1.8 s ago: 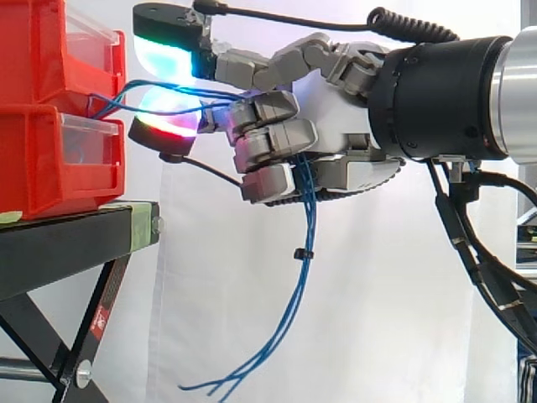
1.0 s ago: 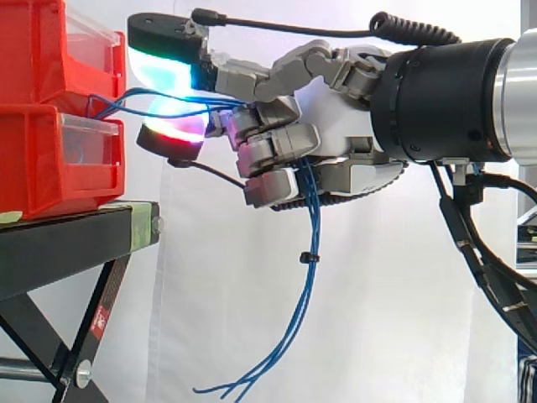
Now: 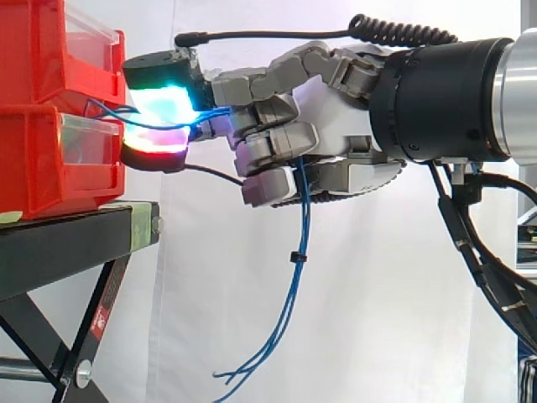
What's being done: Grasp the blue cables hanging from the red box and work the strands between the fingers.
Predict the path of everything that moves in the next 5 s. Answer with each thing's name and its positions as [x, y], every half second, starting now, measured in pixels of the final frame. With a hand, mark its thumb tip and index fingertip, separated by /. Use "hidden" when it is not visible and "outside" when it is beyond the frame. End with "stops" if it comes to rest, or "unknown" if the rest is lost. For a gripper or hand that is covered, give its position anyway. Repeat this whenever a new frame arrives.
blue cable bundle: [242, 223] [244, 221] [247, 219] [249, 218] [251, 217] [248, 217] [246, 217] [246, 217] [245, 217] [244, 217] [240, 218]
five-fingered robot hand: [145, 108]/[138, 121] [143, 99]/[143, 113] [140, 89]/[149, 105] [139, 89]/[144, 104] [139, 90]/[139, 103] [141, 97]/[139, 109] [138, 93]/[140, 107] [134, 87]/[140, 101] [130, 80]/[141, 96] [134, 86]/[140, 99] [136, 99]/[137, 107]

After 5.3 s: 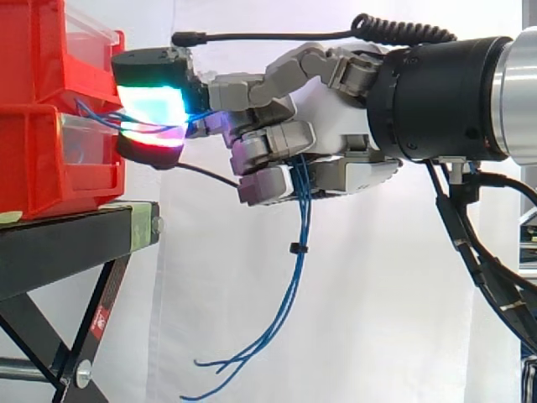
blue cable bundle: [237, 220] [250, 226] [247, 231] [249, 231] [246, 228] [247, 227] [242, 220] stops
five-fingered robot hand: [135, 111]/[133, 116] [149, 72]/[136, 127] [134, 102]/[143, 125] [141, 78]/[141, 126] [138, 99]/[140, 125] [133, 104]/[137, 123] [131, 87]/[133, 111] [130, 85]/[132, 108] [128, 87]/[132, 109] [124, 81]/[131, 106] [121, 76]/[130, 104]

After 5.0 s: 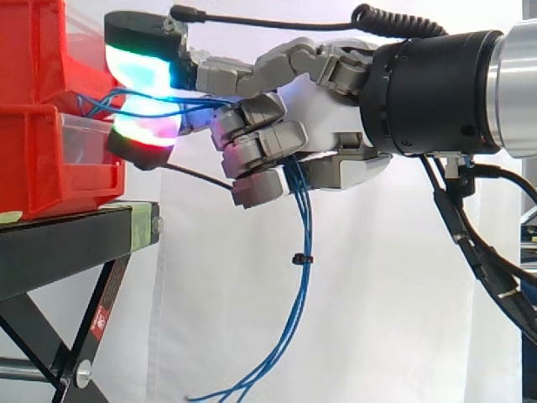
blue cable bundle: [239, 218] [238, 217] [237, 216] [239, 218] [240, 222] [233, 222] [224, 219] [227, 205] [228, 211] stops
five-fingered robot hand: [121, 76]/[130, 104] [123, 85]/[127, 106] [125, 59]/[125, 105] [123, 71]/[127, 110] [115, 84]/[128, 113] [112, 95]/[121, 114] [116, 83]/[110, 106] [117, 25]/[128, 65] [104, 44]/[120, 79] [102, 46]/[124, 81] [101, 53]/[122, 84]

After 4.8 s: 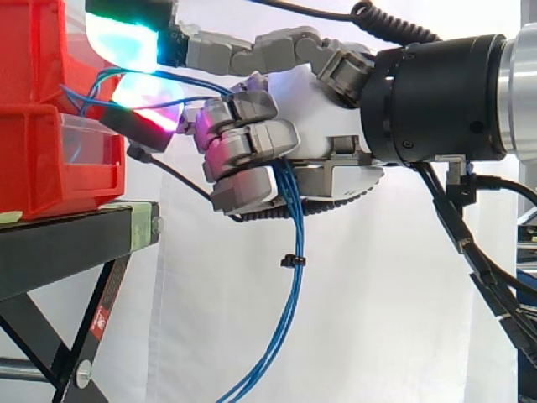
blue cable bundle: [227, 212] [224, 213] [221, 215] [218, 217] [219, 215] [219, 214] [217, 215] [215, 216] [219, 213] [215, 217] [214, 216]
five-fingered robot hand: [101, 48]/[126, 81] [102, 61]/[116, 88] [103, 74]/[106, 94] [104, 87]/[96, 101] [104, 75]/[108, 96] [104, 63]/[120, 91] [102, 69]/[115, 95] [99, 76]/[109, 99] [104, 62]/[113, 87] [105, 102]/[92, 111] [107, 77]/[96, 111]

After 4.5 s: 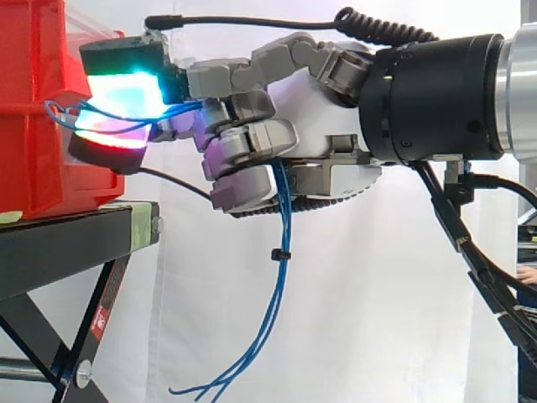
blue cable bundle: [215, 217] [214, 216] [214, 215] [214, 214] [215, 216] [213, 215] [215, 218] [218, 220] [222, 223] [224, 225] [223, 228]
five-fingered robot hand: [105, 102]/[92, 111] [107, 77]/[96, 111] [108, 53]/[99, 111] [109, 43]/[103, 111] [107, 78]/[109, 106] [105, 63]/[114, 96] [101, 64]/[114, 99] [101, 81]/[113, 111] [101, 97]/[113, 124] [101, 102]/[115, 133] [99, 88]/[124, 133]

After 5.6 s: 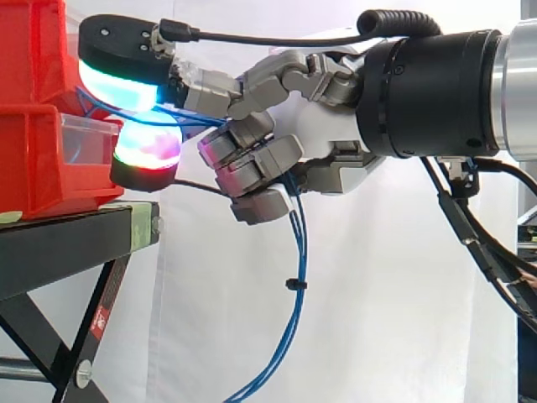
blue cable bundle: [231, 228] [225, 223] [219, 219] [220, 215] [225, 213] [226, 215] [223, 210] [223, 200] [225, 192] [225, 192] [218, 190]
five-fingered robot hand: [96, 88]/[133, 125] [97, 79]/[127, 115] [98, 70]/[120, 104] [100, 58]/[118, 98] [103, 51]/[123, 97] [110, 72]/[132, 102] [109, 74]/[132, 101] [105, 64]/[128, 90] [106, 59]/[124, 86] [108, 67]/[113, 100] [109, 72]/[118, 97]

